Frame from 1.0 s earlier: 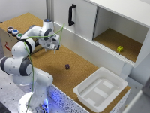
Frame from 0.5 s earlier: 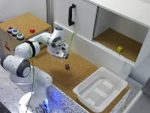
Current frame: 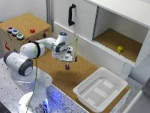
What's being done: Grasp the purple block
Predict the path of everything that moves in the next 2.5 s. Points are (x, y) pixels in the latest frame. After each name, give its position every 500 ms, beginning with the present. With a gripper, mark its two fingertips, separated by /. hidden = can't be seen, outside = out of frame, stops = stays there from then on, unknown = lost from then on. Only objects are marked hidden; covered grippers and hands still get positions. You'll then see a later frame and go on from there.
purple block: (67, 67) (67, 67) (67, 67) (67, 66) (67, 64) (67, 61)
gripper: (68, 61)/(59, 61) (70, 61)/(62, 62) (72, 63)/(64, 63) (72, 63)/(64, 64) (71, 63)/(68, 63) (71, 58)/(67, 58)

